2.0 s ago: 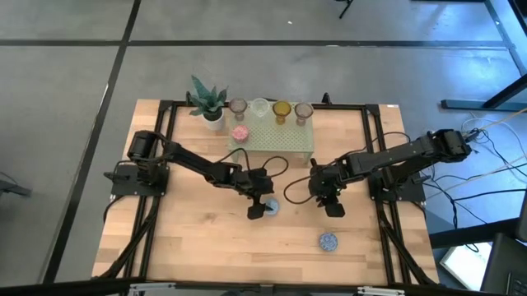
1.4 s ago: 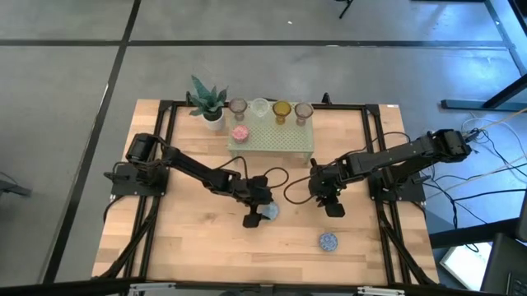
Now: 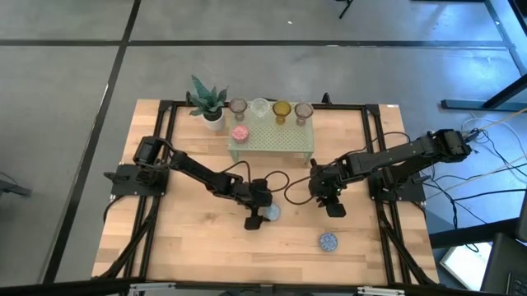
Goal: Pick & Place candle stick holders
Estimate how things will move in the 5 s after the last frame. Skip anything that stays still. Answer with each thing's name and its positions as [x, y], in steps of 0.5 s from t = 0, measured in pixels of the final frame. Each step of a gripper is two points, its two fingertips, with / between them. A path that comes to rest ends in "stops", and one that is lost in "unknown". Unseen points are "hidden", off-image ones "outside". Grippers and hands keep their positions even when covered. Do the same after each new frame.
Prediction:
light blue candle tin: [272, 211] [272, 211] [272, 212] [272, 210] [274, 197] [273, 166] [269, 141] [268, 135] [263, 130] stops
robot's left gripper: [273, 205]/[270, 221] [277, 205]/[273, 221] [277, 206]/[273, 222] [277, 205]/[274, 221] [282, 199]/[280, 215] [274, 155]/[279, 171] [267, 132]/[276, 145] [266, 129]/[275, 142] [264, 122]/[272, 136] [259, 124]/[268, 136] [260, 127]/[269, 138]

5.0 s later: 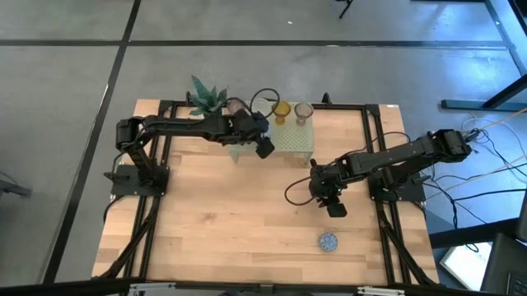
robot's left gripper: [260, 127]/[269, 138] [265, 129]/[274, 142] [263, 130]/[271, 144] [264, 132]/[272, 146] [264, 132]/[271, 146] [264, 132]/[271, 146] [263, 128]/[270, 145] [262, 127]/[270, 146] [244, 115]/[251, 134] [237, 104]/[240, 123] [233, 98]/[237, 117]

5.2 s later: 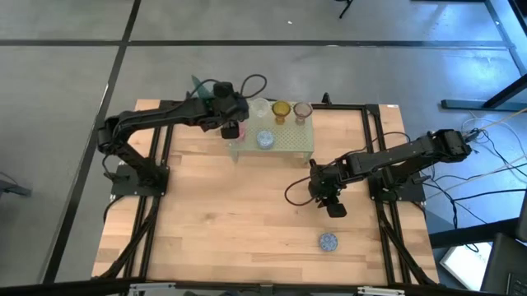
pink candle tin: [237, 133] [237, 133] [237, 133] [239, 133] [243, 133] [246, 133] [248, 134] stops
robot's left gripper: [234, 97]/[237, 116] [237, 95]/[239, 112] [238, 99]/[240, 115] [238, 101]/[240, 116] [239, 103]/[240, 116] [238, 105]/[239, 115] [238, 106]/[239, 112] [237, 106]/[237, 107] [236, 104]/[236, 106] [232, 102]/[233, 103] [226, 109]/[227, 109]

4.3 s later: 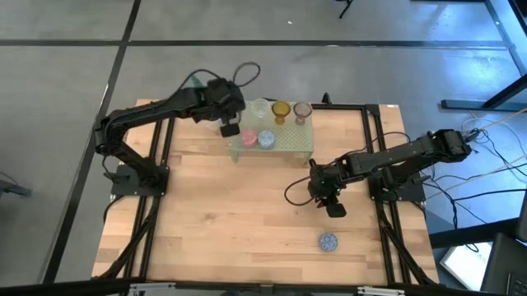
robot's left gripper: [235, 106]/[235, 108] [225, 108]/[226, 110] [231, 111]/[232, 111] [233, 114]/[234, 115] [233, 119]/[235, 120] [234, 116]/[237, 118] [234, 116]/[238, 118] [236, 110]/[240, 112] [234, 109]/[239, 110] [237, 100]/[241, 102] [240, 92]/[243, 96]

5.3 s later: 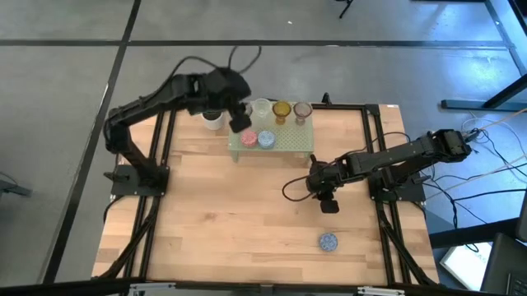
purple candle tin: hidden [319, 191] [319, 191] [319, 191] [320, 190] [320, 190] [319, 192] [312, 189] [299, 173] [292, 147] [286, 141]
robot's left gripper: [243, 95]/[246, 101] [243, 139]/[245, 145] [245, 154]/[247, 161] stops
robot's right gripper: [313, 198]/[312, 193] [316, 190]/[315, 186] [322, 192]/[322, 188] [316, 189]/[316, 183] [319, 194]/[319, 181] [318, 198]/[319, 183] [318, 198]/[319, 186] [309, 203]/[309, 190] [298, 179]/[301, 165] [287, 155]/[294, 142] [282, 146]/[290, 134]

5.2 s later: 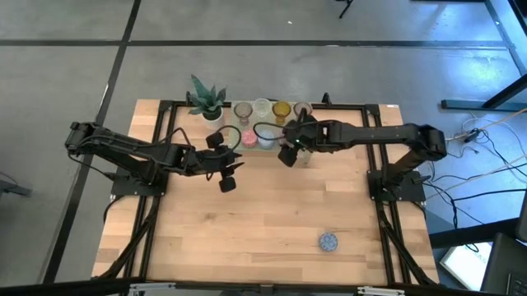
robot's right gripper: [282, 145]/[290, 133] [280, 149]/[288, 136] [280, 147]/[289, 133] [279, 146]/[288, 131] [284, 143]/[292, 127] [305, 186]/[310, 168] [317, 225]/[321, 208] [324, 235]/[328, 219] [324, 234]/[327, 218] [326, 236]/[329, 221] [331, 249]/[331, 232]

